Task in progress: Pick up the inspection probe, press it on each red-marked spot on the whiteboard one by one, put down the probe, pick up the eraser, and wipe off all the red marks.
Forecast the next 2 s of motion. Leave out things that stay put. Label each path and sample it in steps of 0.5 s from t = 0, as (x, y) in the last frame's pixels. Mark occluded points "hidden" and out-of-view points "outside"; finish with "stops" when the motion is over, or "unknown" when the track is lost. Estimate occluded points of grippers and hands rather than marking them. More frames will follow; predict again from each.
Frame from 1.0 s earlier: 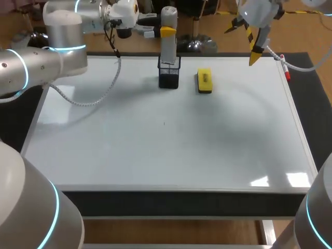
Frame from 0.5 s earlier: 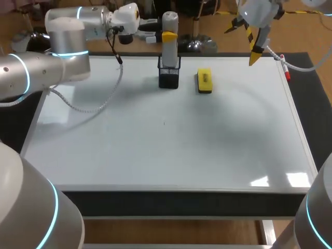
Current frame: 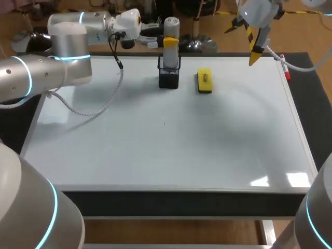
gray cylindrical inspection probe: (171, 44) (171, 48) (170, 52) (170, 55) (170, 57)
robot's left gripper: (175, 33) (175, 37) (174, 42) (174, 46) (175, 48)

